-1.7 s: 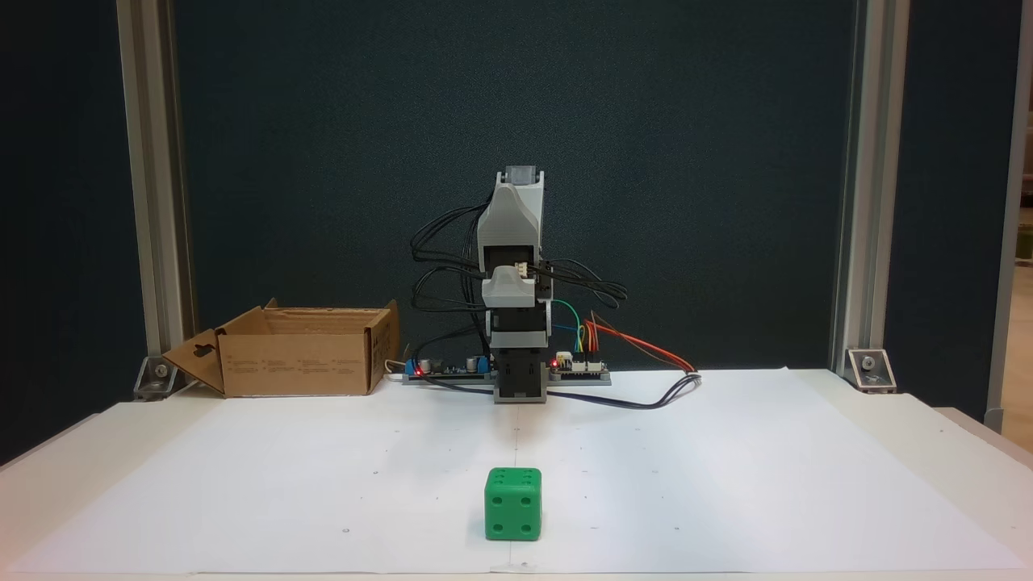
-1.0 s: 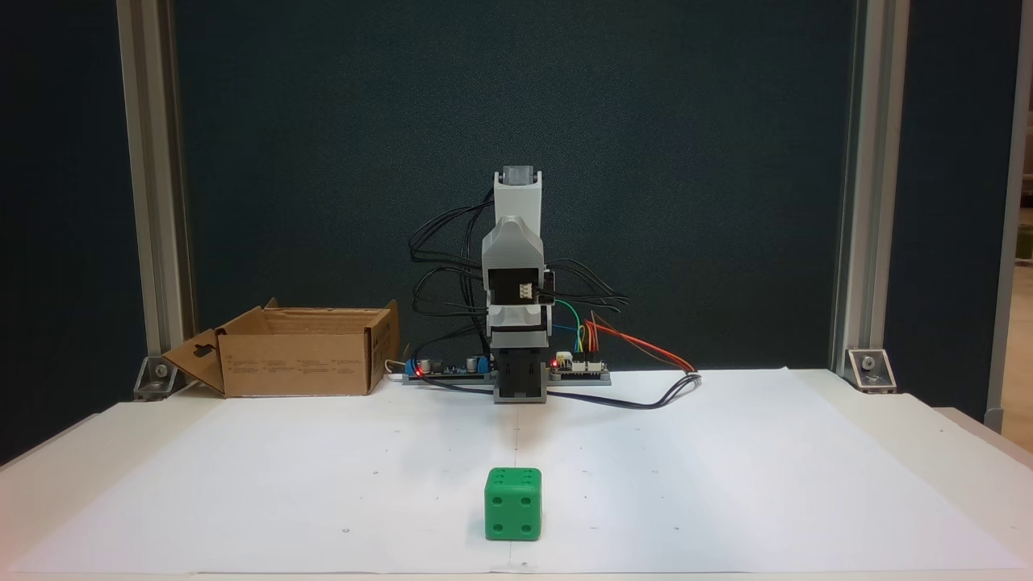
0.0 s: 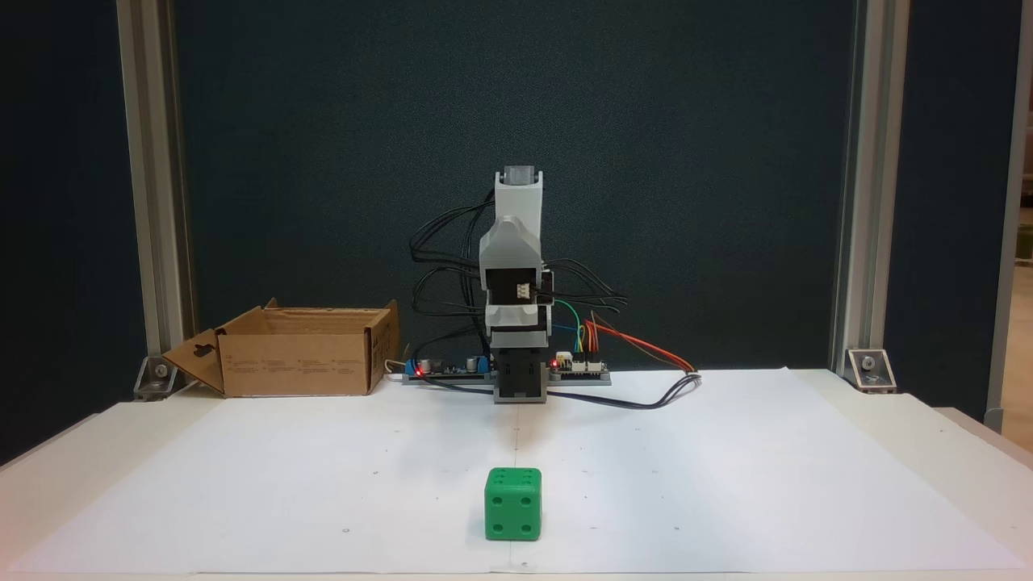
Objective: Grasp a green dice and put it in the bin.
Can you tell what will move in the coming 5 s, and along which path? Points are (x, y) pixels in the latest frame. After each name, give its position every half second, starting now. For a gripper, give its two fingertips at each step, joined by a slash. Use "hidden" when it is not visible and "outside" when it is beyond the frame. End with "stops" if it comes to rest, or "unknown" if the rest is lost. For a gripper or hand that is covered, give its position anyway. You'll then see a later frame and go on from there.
gripper: (516, 231)/(519, 299) (514, 259)/(517, 328) (525, 202)/(527, 273) (566, 254)/(558, 289) (556, 341)/(551, 333) (534, 386)/(537, 372) (530, 420)/(536, 397) (528, 466)/(537, 433) (529, 501)/(538, 465) (518, 547)/(530, 502) (511, 563)/(525, 514)

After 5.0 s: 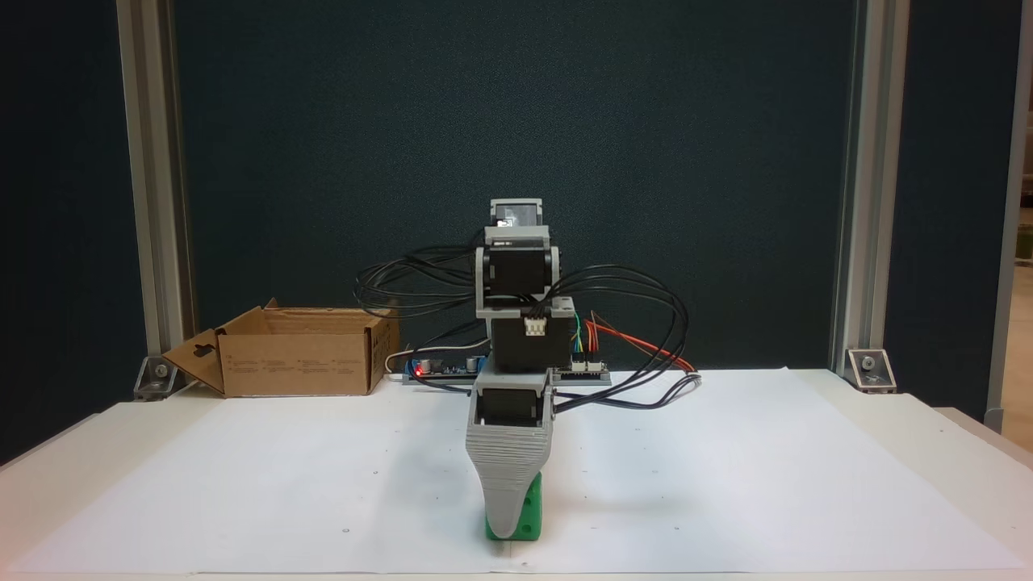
green dice: (513, 504) (513, 504) (513, 504) (513, 504) (494, 443) (462, 342) (422, 287) (372, 303) (333, 316) hidden hidden
gripper: (511, 563)/(525, 514) (508, 570)/(523, 521) (509, 579)/(523, 530) (506, 577)/(519, 534) (511, 558)/(518, 535) (533, 322)/(537, 322) (346, 267)/(370, 278) (246, 285)/(273, 294) (286, 326)/(329, 327) (209, 176)/(257, 220) (386, 203)/(416, 259)

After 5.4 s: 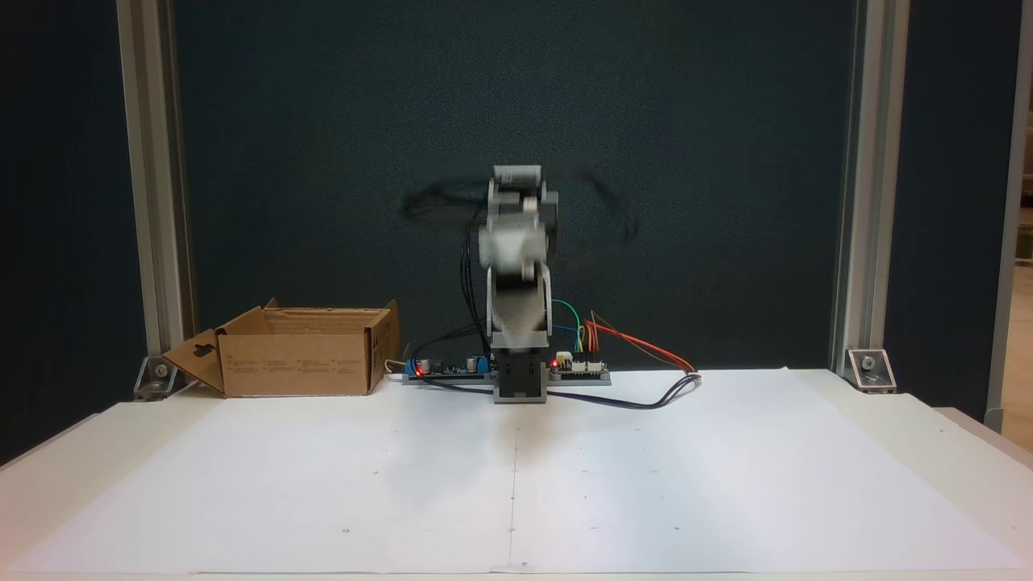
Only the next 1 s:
gripper: (522, 248)/(527, 309) (511, 345)/(517, 398) (511, 283)/(516, 349)

